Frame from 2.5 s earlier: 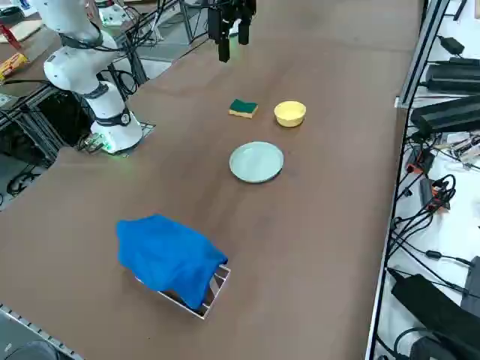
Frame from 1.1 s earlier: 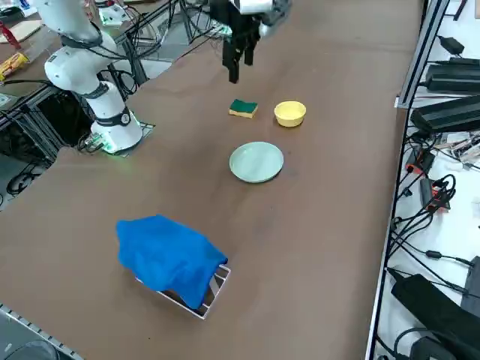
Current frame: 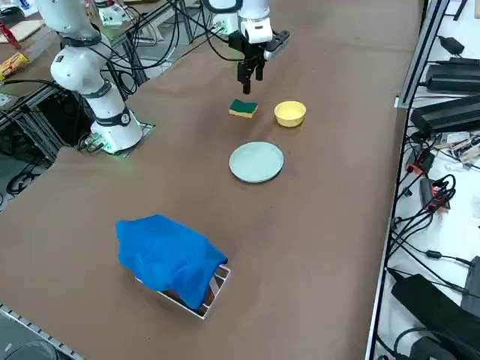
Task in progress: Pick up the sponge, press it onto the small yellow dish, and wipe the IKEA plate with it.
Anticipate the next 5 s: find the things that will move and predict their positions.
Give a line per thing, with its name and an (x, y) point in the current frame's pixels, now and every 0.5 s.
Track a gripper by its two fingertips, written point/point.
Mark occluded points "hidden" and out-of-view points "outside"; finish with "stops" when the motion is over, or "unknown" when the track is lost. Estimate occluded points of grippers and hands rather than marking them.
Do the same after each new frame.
gripper: (246, 93)/(259, 80) (254, 97)/(266, 85) (253, 101)/(265, 90) (247, 110)/(259, 98) (244, 108)/(256, 97) (239, 108)/(250, 98) (234, 111)/(245, 101) (233, 113)/(244, 103) (233, 114)/(244, 103) stops

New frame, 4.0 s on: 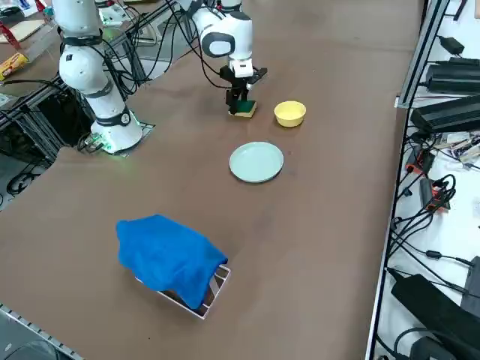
green and yellow sponge: (242, 108) (243, 109) (243, 109) (244, 108) (247, 103) (250, 99) (260, 93) (273, 87) (282, 86) (284, 98) (282, 104)
gripper: (233, 114)/(244, 103) (233, 115)/(244, 105) (234, 115)/(243, 107) (236, 114)/(241, 109) (239, 113)/(241, 111) (245, 106)/(247, 104) (257, 92)/(258, 90) (270, 81)/(271, 79) (278, 87)/(279, 85) (279, 100)/(281, 98) (276, 107)/(277, 105)

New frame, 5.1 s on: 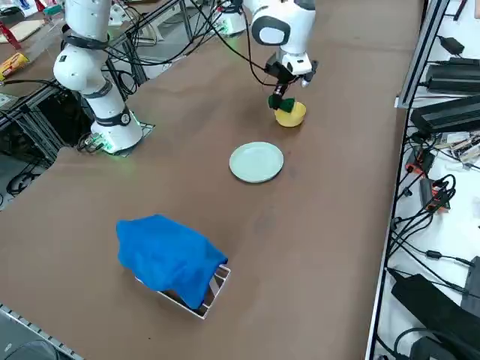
green and yellow sponge: (281, 105) (281, 107) (281, 110) (283, 110) (286, 110) (286, 111) (287, 113) stops
gripper: (276, 108)/(277, 105) (273, 111)/(274, 109) (274, 113)/(275, 110) (278, 114)/(279, 112) (282, 112)/(283, 110) (280, 114)/(281, 112) (282, 116)/(283, 114) (284, 120)/(284, 118) stops

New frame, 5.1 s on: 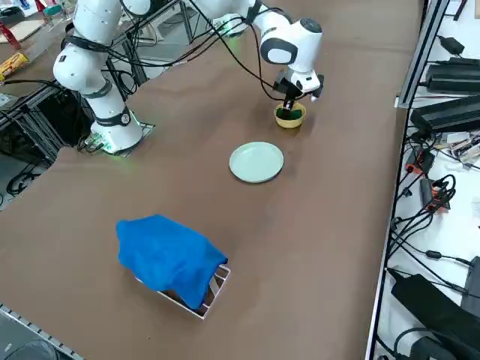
green and yellow sponge: (289, 115) (291, 108) (293, 102) (286, 103) (276, 106) (261, 133) (253, 149) (248, 161) (246, 167) (252, 169) (261, 165)
gripper: (284, 120)/(285, 118) (288, 118)/(288, 116) (290, 107)/(290, 105) (283, 95)/(284, 93) (269, 110)/(270, 108) (255, 136)/(256, 134) (246, 157)/(248, 155) (242, 164)/(244, 162) (240, 172)/(242, 169) (248, 174)/(249, 171) (255, 170)/(256, 167)

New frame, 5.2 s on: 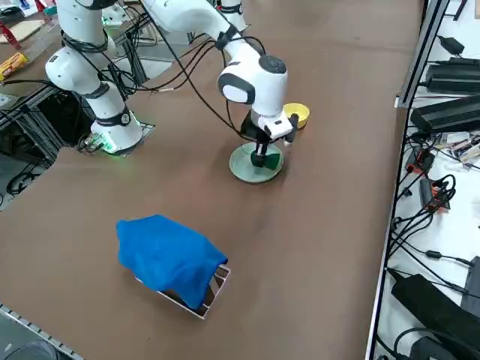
green and yellow sponge: (265, 160) (264, 154) (257, 153) (245, 156) (247, 165) (252, 167) (260, 163) (262, 159) (263, 155) (257, 155) (248, 156)
gripper: (260, 164)/(261, 161) (262, 155)/(262, 153) (249, 153)/(250, 151) (240, 162)/(241, 159) (240, 171)/(240, 168) (247, 173)/(248, 171) (255, 166)/(256, 164) (259, 159)/(259, 157) (258, 159)/(259, 156) (254, 155)/(255, 152) (243, 157)/(244, 154)

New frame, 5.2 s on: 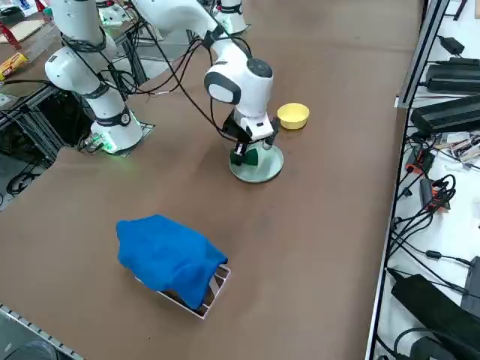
green and yellow sponge: (244, 157) (250, 150) (257, 144) (262, 129) (265, 88) (256, 94) (248, 101) (242, 105) (239, 107) (236, 108) (235, 109)
gripper: (238, 163)/(239, 160) (240, 170)/(241, 167) (253, 164)/(254, 161) (257, 133)/(258, 131) (259, 92)/(261, 90) (258, 90)/(259, 88) (244, 106)/(245, 105) (237, 110)/(238, 109) (233, 111)/(235, 109) (230, 112)/(233, 109) (228, 114)/(235, 106)

